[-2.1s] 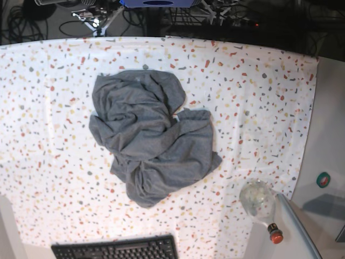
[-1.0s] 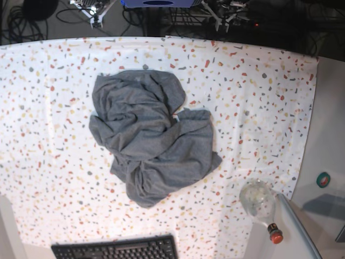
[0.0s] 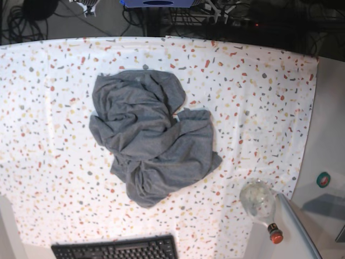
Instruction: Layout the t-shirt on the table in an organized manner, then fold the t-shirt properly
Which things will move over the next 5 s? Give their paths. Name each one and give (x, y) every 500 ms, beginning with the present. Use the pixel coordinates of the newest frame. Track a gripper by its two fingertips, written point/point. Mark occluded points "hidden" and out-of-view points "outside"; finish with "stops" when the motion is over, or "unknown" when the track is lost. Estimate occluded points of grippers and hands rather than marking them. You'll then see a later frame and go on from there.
grey t-shirt: (154, 135) (154, 135) (154, 135) (154, 135) (154, 135) (149, 136) (137, 139) (127, 142) stops
robot's left gripper: (216, 1)/(216, 1) outside (260, 6)/(260, 6) (266, 71)/(266, 70) (231, 104)/(216, 103) (197, 107)/(190, 106) (310, 85)/(305, 88) (304, 79)/(299, 81) (278, 88)/(272, 90) (249, 92)/(242, 93) (203, 99)/(197, 98)
robot's right gripper: outside outside (38, 11)/(38, 11) (53, 88)/(53, 88) (94, 104)/(74, 97) (102, 92)/(100, 92) (42, 140)/(41, 139) (37, 131)/(20, 122) (87, 93)/(71, 86) (94, 94)/(92, 93) (95, 89)/(94, 89)

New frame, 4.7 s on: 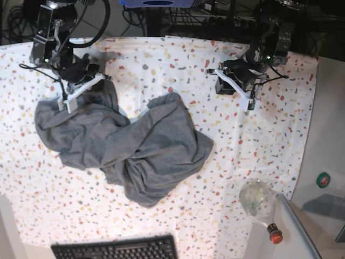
grey t-shirt: (127, 140) (127, 140) (127, 140) (127, 140) (127, 140) (126, 140) (126, 139) (125, 139) (125, 139) (118, 141) (109, 147)
robot's left gripper: (225, 94)/(218, 93) (188, 102)/(187, 102) (193, 99)/(192, 99) (198, 101)/(181, 97) (180, 112)/(165, 107) (178, 142)/(178, 142) (167, 140)/(160, 139) (189, 111)/(157, 101) (184, 106)/(169, 101) (156, 154)/(154, 153) (135, 231)/(134, 230)
robot's right gripper: (97, 89)/(95, 89) (95, 89)/(94, 89) (95, 89)/(94, 89) (95, 88)/(93, 87) (95, 87)/(94, 86) (94, 86)/(92, 86) (88, 84)/(87, 84) (89, 84)/(87, 84) (89, 84)/(87, 84) (87, 83)/(86, 83) (79, 77)/(78, 77)

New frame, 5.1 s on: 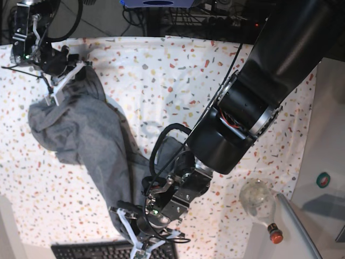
grey t-shirt: (107, 148) (108, 144) (106, 142) (101, 137) (121, 122) (130, 117) (131, 112) (132, 110) (140, 114) (143, 115) (137, 120)
robot's left gripper: (139, 238)/(138, 237) (158, 204)/(121, 196) (194, 151)/(165, 152) (185, 154)/(183, 154) (259, 155)/(257, 155) (261, 120)/(260, 121) (268, 90)/(267, 91) (271, 95)/(269, 95) (270, 78)/(268, 78) (269, 78)/(268, 79) (284, 113)/(283, 113)
robot's right gripper: (79, 76)/(77, 76) (79, 76)/(78, 76) (79, 77)/(77, 77) (65, 72)/(64, 73) (17, 85)/(15, 85) (33, 77)/(32, 77) (43, 56)/(42, 56) (39, 66)/(37, 66) (52, 68)/(42, 66) (57, 74)/(56, 74) (20, 80)/(19, 80)

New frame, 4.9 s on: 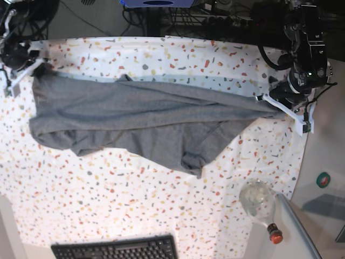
grey t-shirt: (142, 117) (119, 131) (111, 144) (115, 149) (115, 150) (114, 151) (113, 149) (112, 140) (123, 126) (117, 150) (100, 183)
robot's left gripper: (283, 108)/(282, 108) (265, 150)/(263, 151) (232, 189)/(230, 189) (236, 176)/(234, 177) (236, 168)/(234, 168) (219, 188)/(217, 188) (211, 204)/(209, 204) (243, 180)/(241, 181) (261, 113)/(259, 114) (238, 141)/(235, 141) (198, 239)/(196, 240)
robot's right gripper: (36, 78)/(35, 77) outside outside (29, 180)/(28, 180) (50, 136)/(28, 134) (70, 120)/(48, 116) (69, 105)/(68, 105) (29, 85)/(28, 86) (16, 83)/(15, 83) outside (9, 241)/(8, 240)

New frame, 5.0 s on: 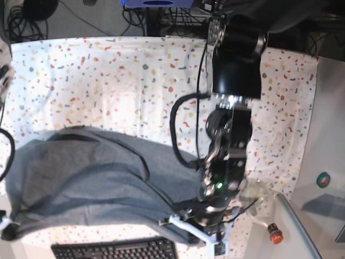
grey t-shirt: (100, 183) (111, 174) (116, 168) (122, 161) (126, 148) (123, 133) (123, 136) (124, 137) (119, 134) (120, 134) (124, 138)
robot's left gripper: (198, 239)/(196, 240) (208, 220)/(176, 225) (214, 155)/(187, 165) (197, 163)/(194, 164) (221, 133)/(220, 133) (209, 171)/(207, 172) (214, 155)/(209, 158) (252, 142)/(222, 155) (275, 114)/(247, 127) (290, 107)/(263, 121) (289, 106)/(263, 120)
robot's right gripper: (9, 241)/(8, 240) (25, 226)/(6, 219) (17, 167)/(2, 156) (28, 165)/(16, 152) (18, 130)/(18, 129) (27, 168)/(26, 168) (21, 175)/(1, 165) (43, 118)/(25, 107) (54, 106)/(54, 106) (36, 101)/(35, 100) (80, 171)/(80, 170)

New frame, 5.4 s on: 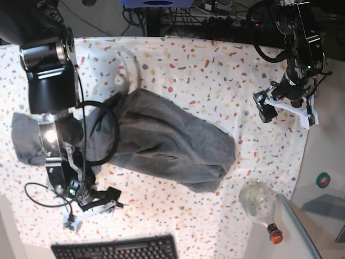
grey t-shirt: (127, 143) (127, 144) (126, 141) (122, 133) (107, 116) (101, 110) (101, 110) (104, 117) (109, 128) stops
robot's left gripper: (293, 107)/(267, 120) (300, 110)/(273, 122) (302, 105)/(275, 117) (301, 106)/(274, 118) (301, 107)/(274, 119) (284, 112)/(276, 115) (156, 134)/(156, 134) (179, 162)/(179, 162) (164, 200)/(164, 200) (241, 124)/(216, 142) (210, 137)/(202, 142)
robot's right gripper: (104, 202)/(83, 191) (101, 123)/(78, 115) (100, 120)/(84, 115) (54, 85)/(54, 85) (5, 55)/(5, 55) (10, 66)/(1, 55) (15, 103)/(15, 103) (17, 101)/(17, 101) (34, 105)/(34, 105) stops

